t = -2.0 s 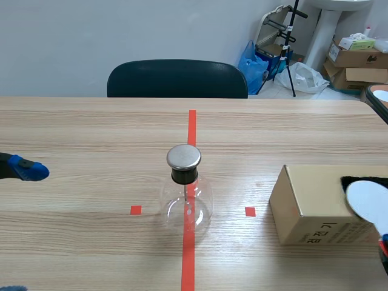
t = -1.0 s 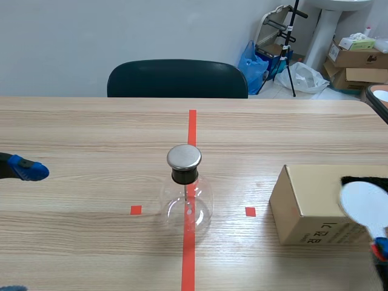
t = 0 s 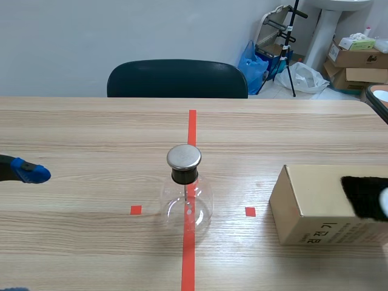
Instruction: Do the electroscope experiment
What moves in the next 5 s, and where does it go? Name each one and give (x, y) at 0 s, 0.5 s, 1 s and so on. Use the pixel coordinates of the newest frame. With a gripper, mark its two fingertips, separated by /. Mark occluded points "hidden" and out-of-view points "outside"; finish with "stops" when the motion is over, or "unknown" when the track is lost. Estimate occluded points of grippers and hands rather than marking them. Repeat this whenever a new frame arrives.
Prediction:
white plastic paddle: (386, 202) (367, 213) hidden (366, 213) (382, 207) hidden (370, 209) (383, 201) (382, 201) (384, 178) (373, 160)
robot's right gripper: outside (384, 253)/(384, 252) outside outside outside outside (387, 247)/(387, 247) outside outside outside outside

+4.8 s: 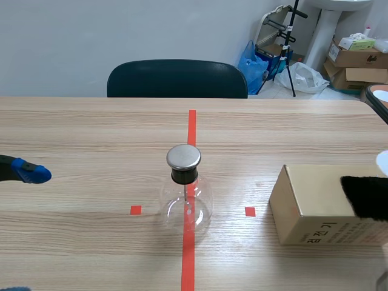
white plastic paddle: (385, 164) (354, 154) (324, 145) (298, 137) (276, 131) (264, 134) (260, 139) stops
robot's left gripper: (47, 183)/(26, 285) (47, 183)/(26, 285) (52, 206)/(42, 270) (115, 231)/(115, 231) (145, 207)/(145, 207) (148, 206)/(148, 206) stops
robot's right gripper: outside (372, 175)/(373, 174) (315, 175)/(316, 175) (293, 151)/(294, 151) (268, 156)/(269, 155) (260, 158)/(261, 157) (257, 164)/(257, 163) stops

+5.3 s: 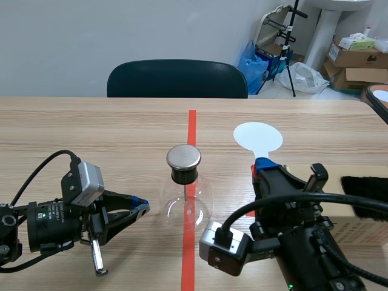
white plastic paddle: (259, 141) (259, 141) (259, 141) (247, 142) (227, 146) (201, 155) (188, 159) (195, 158) (227, 149) (260, 141) (298, 140)
robot's right gripper: (256, 165)/(256, 164) (256, 165)/(256, 164) (256, 165)/(256, 164) (241, 168)/(241, 167) (236, 170)/(236, 169) (205, 184)/(205, 183) (195, 190)/(195, 189) (195, 190)/(195, 189) (201, 186)/(201, 185) (258, 164)/(258, 163) (290, 161)/(290, 160)

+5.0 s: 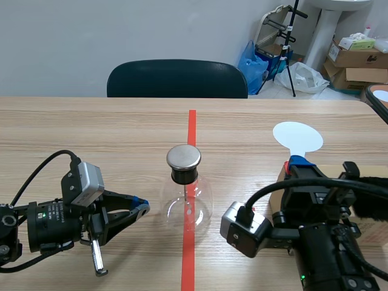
white plastic paddle: (298, 140) (266, 144) (226, 150) (197, 159) (191, 162) (189, 162) (226, 156) (271, 147) (299, 143) stops
robot's right gripper: (290, 161)/(290, 160) (267, 165)/(267, 165) (225, 176)/(226, 175) (201, 188)/(201, 188) (196, 192)/(196, 191) (196, 192)/(196, 191) (202, 188)/(202, 187) (261, 166)/(262, 165) (293, 163)/(294, 162) stops

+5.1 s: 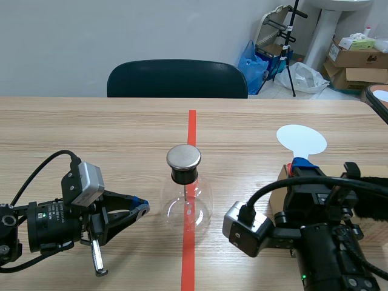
white plastic paddle: (301, 143) (301, 143) (301, 143) (301, 143) (301, 143) (301, 143) (298, 142) (283, 137) (238, 142) (208, 151) (187, 158)
robot's right gripper: (293, 163)/(294, 162) (293, 163)/(293, 162) (293, 163)/(293, 162) (293, 163)/(293, 162) (293, 163)/(293, 162) (293, 163)/(293, 162) (293, 163)/(293, 162) (281, 163)/(282, 162) (237, 167)/(237, 166) (208, 180)/(208, 179) (194, 189)/(194, 188)

